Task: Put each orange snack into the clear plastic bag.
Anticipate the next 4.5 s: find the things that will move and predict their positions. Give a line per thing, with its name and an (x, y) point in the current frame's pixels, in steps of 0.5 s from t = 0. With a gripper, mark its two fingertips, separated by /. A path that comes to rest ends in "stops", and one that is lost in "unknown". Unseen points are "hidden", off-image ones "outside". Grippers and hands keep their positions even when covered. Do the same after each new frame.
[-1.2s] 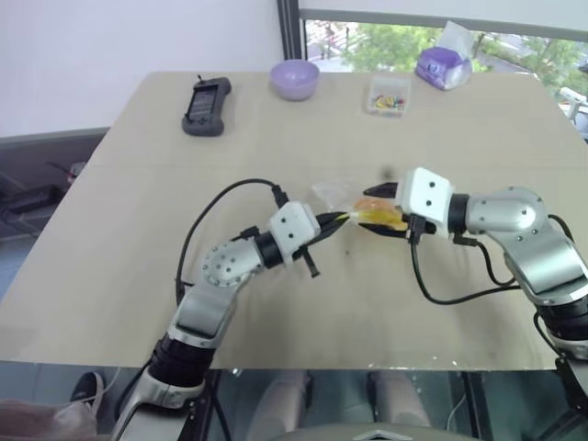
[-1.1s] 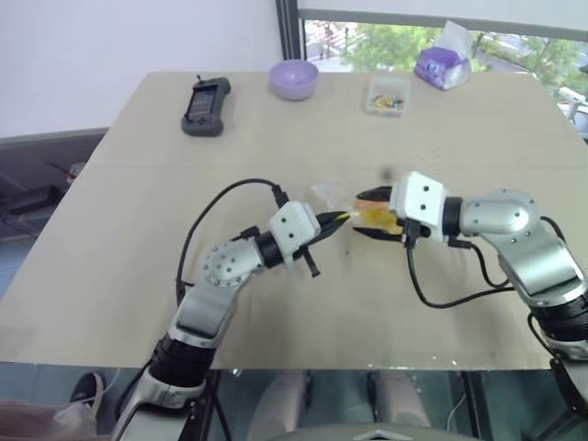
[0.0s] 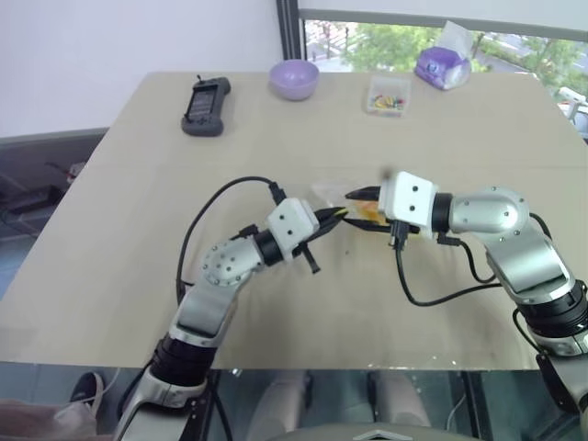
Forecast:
clear plastic zip bag: (367, 208) (367, 206) (367, 204) (367, 201) (362, 198) (359, 195) (358, 190) (364, 135) (360, 182) (363, 214)
round orange bun: (375, 209) (375, 209) (375, 206) (373, 203) (367, 200) (364, 196) (362, 193) (365, 148) (362, 182) (366, 205)
yellow snack: (393, 217) (392, 216) (392, 212) (393, 208) (389, 205) (385, 200) (383, 196) (392, 144) (388, 182) (390, 208)
left gripper: (345, 208)/(347, 212) (343, 203)/(345, 208) (339, 198)/(341, 202) (323, 189)/(325, 193) (313, 182)/(316, 187) (307, 178)/(309, 183) (305, 175)/(308, 180) (309, 109)/(311, 113) (312, 185)/(314, 188) (280, 208)/(290, 219)
right gripper: (345, 196)/(343, 219) (345, 202)/(343, 212) (353, 200)/(352, 206) (369, 194)/(368, 200) (391, 193)/(390, 199) (403, 191)/(401, 197) (410, 186)/(408, 192) (424, 106)/(422, 112) (416, 171)/(414, 177) (440, 199)/(430, 219)

